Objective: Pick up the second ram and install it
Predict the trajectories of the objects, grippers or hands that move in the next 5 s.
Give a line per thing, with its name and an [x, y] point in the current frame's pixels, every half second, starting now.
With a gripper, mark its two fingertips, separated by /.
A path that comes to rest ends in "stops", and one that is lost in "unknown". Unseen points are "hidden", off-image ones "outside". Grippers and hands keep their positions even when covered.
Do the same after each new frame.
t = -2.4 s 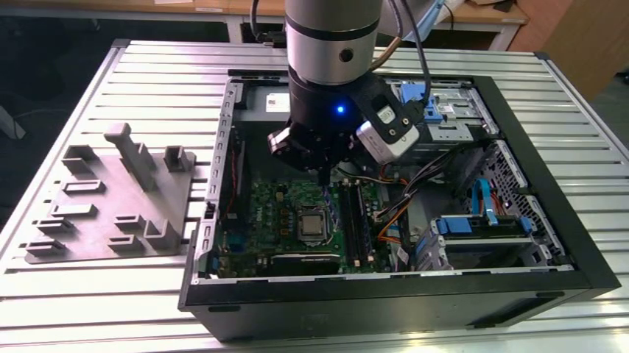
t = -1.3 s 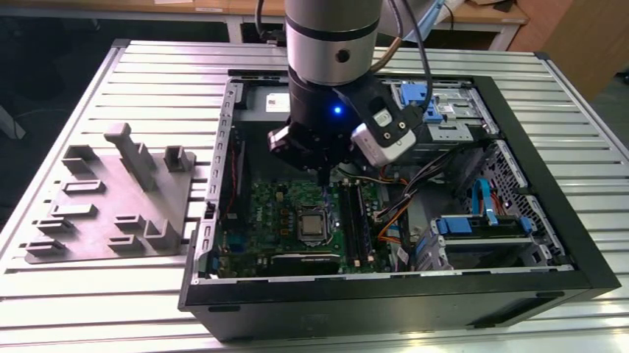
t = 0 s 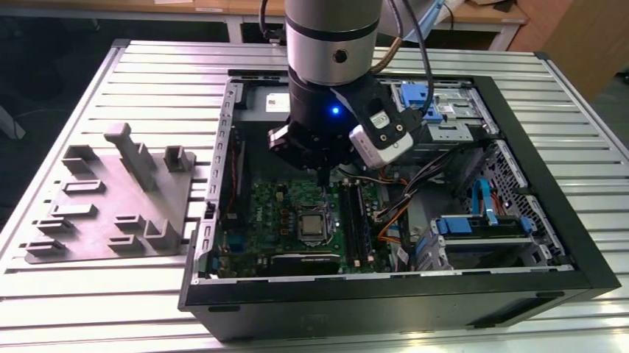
RAM stick: [325, 201] [328, 201] [330, 201] [332, 201] [341, 201] [348, 201] [352, 201] stops
gripper: [325, 189]/[324, 189] [325, 189]/[324, 189] [327, 188]/[326, 189] [332, 188]/[331, 188] [339, 188]/[338, 188] [346, 188]/[345, 188] [348, 188]/[347, 188] stops

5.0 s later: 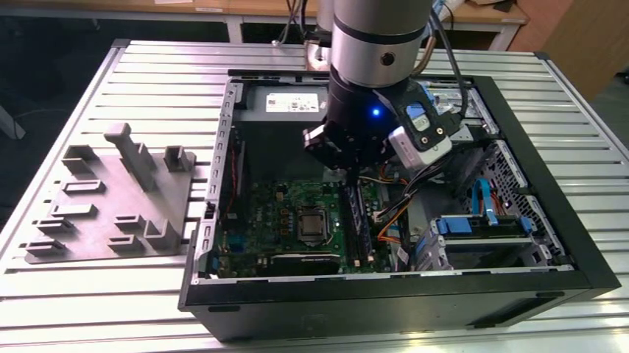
RAM stick: [357, 202] [358, 203] [359, 204] [360, 206] [361, 208] [362, 210] [361, 212] [361, 213] [361, 214] [360, 216] [358, 219]
gripper: [353, 188]/[352, 188] [355, 188]/[354, 188] [357, 188]/[356, 188] [361, 189]/[360, 189] [361, 191]/[360, 191] [360, 194]/[359, 194] [360, 195]/[359, 195] [359, 196]/[359, 196] [359, 197]/[358, 197] [358, 201]/[358, 201] [358, 204]/[357, 204]

